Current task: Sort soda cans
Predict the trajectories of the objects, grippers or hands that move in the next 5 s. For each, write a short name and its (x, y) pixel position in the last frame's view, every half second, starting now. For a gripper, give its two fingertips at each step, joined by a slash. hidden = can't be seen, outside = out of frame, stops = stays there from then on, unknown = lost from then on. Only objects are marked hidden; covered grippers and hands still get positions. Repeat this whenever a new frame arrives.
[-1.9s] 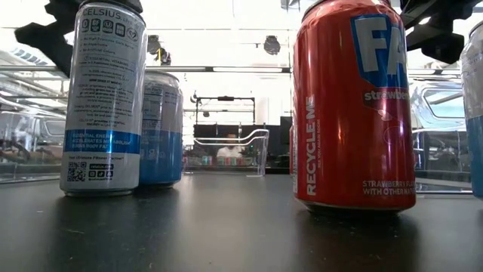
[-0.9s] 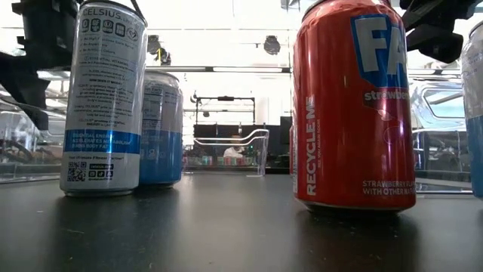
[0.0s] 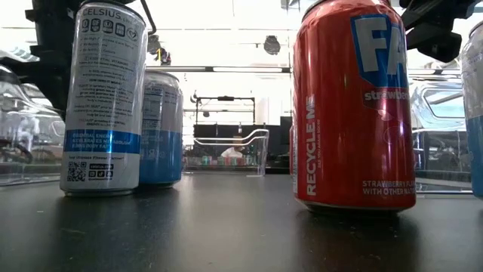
clear plastic bin: (45, 132) (53, 129) (67, 128) (86, 130) (115, 134) (135, 136) (173, 133) (211, 131) (234, 130) (240, 141) (240, 142)
clear plastic bin: (224, 153) (224, 153) (224, 153) (224, 153) (224, 153) (224, 153) (232, 151) (240, 151) stops
robot's left gripper: (79, 136)/(80, 136) (112, 134)/(113, 134) (138, 133)/(138, 132) (161, 132)/(161, 132) (178, 129)/(179, 129) (192, 142)/(192, 142) (228, 131)/(228, 131) (257, 131)/(258, 130) (282, 123)/(284, 122) (281, 124)/(289, 119) (280, 97)/(290, 90)

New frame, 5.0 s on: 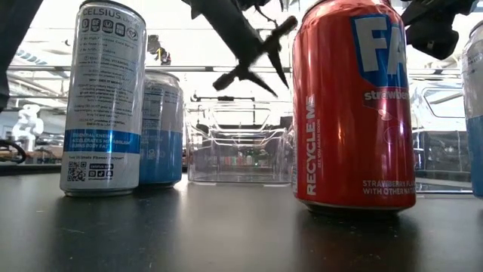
clear plastic bin: (243, 153) (243, 153) (243, 153) (243, 153) (243, 153) (243, 152) (242, 151) (242, 150) (237, 135) (232, 117) (227, 98)
robot's left gripper: (279, 92)/(289, 85) (237, 77)/(243, 74) (217, 104)/(221, 101) (208, 111)/(213, 113) (226, 114)/(233, 116) (230, 135)/(237, 134) (224, 145)/(229, 146) (219, 146)/(219, 146) (218, 131)/(218, 131) (208, 110)/(208, 110) (197, 88)/(198, 88)
robot's right gripper: (396, 38)/(395, 53) (381, 35)/(383, 50) (369, 35)/(374, 49) (364, 41)/(371, 54) (360, 50)/(368, 63) stops

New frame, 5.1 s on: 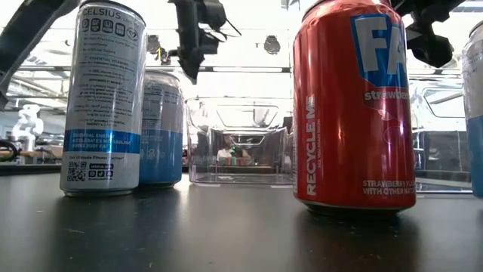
clear plastic bin: (226, 94) (208, 70) (183, 61) (142, 71) (116, 104) (112, 132) (117, 138) stops
robot's left gripper: (193, 81)/(193, 81) (180, 43)/(180, 43) (157, 42)/(157, 42) (107, 57)/(107, 57) (68, 85)/(68, 85) (64, 130)/(64, 130) (62, 130)/(73, 131) (69, 108)/(81, 107) (84, 76)/(91, 71) (152, 61)/(154, 56) (167, 63)/(169, 58)
robot's right gripper: (359, 51)/(366, 65) (363, 52)/(368, 66) (371, 52)/(374, 66) (373, 52)/(375, 66) (375, 52)/(377, 66) (377, 51)/(379, 66) (377, 51)/(379, 66) (373, 35)/(374, 52) (366, 24)/(368, 43) (345, 39)/(352, 53) (344, 41)/(350, 55)

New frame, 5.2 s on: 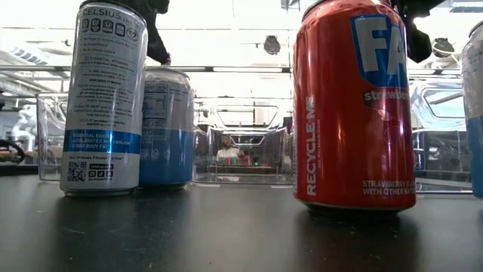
robot's left gripper: (166, 62)/(167, 58) (153, 62)/(154, 58) (136, 69)/(138, 64) (137, 61)/(138, 55) stops
robot's right gripper: (343, 41)/(350, 55) (343, 41)/(350, 54) (322, 28)/(328, 42) (303, 30)/(310, 42) (308, 33)/(314, 39) (312, 29)/(320, 38) (321, 36)/(345, 54) (309, 79)/(333, 86) (309, 114)/(332, 117) (313, 124)/(337, 126) (321, 141)/(345, 142)

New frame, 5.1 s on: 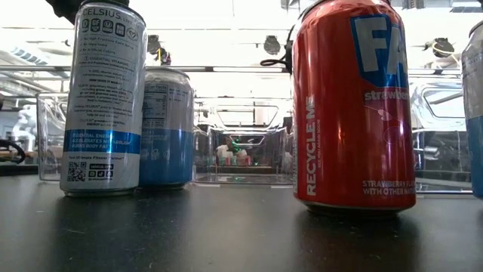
robot's right gripper: (320, 142)/(345, 144) (325, 144)/(344, 145) (321, 109)/(340, 112) (342, 53)/(361, 61) (326, 88)/(348, 95) (319, 135)/(340, 135) (318, 136)/(343, 137) (313, 105)/(338, 112) (379, 85)/(406, 83) (381, 112)/(413, 114) (370, 126)/(399, 124)

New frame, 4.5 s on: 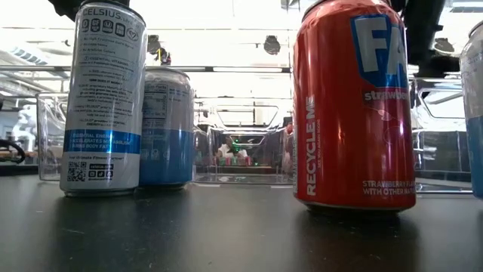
slim white Celsius can: hidden hidden hidden hidden (261, 66) (237, 105) (229, 125) (226, 135) stops
robot's left gripper: (138, 58)/(139, 52) (138, 58)/(139, 52) (138, 58)/(138, 52) (138, 58)/(139, 52) (138, 58)/(139, 52) (138, 58)/(139, 52) (138, 58)/(139, 52) (138, 58)/(139, 52) (138, 58)/(139, 52) (144, 52)/(145, 44) (145, 52)/(147, 45)
robot's right gripper: (381, 112)/(413, 114) (370, 126)/(399, 124) (375, 130)/(395, 129) (334, 69)/(352, 75) (251, 48)/(265, 58) (232, 93)/(247, 97) (221, 117)/(237, 118) (215, 113)/(235, 117) (222, 91)/(241, 97) (288, 82)/(303, 81) (326, 102)/(341, 103)

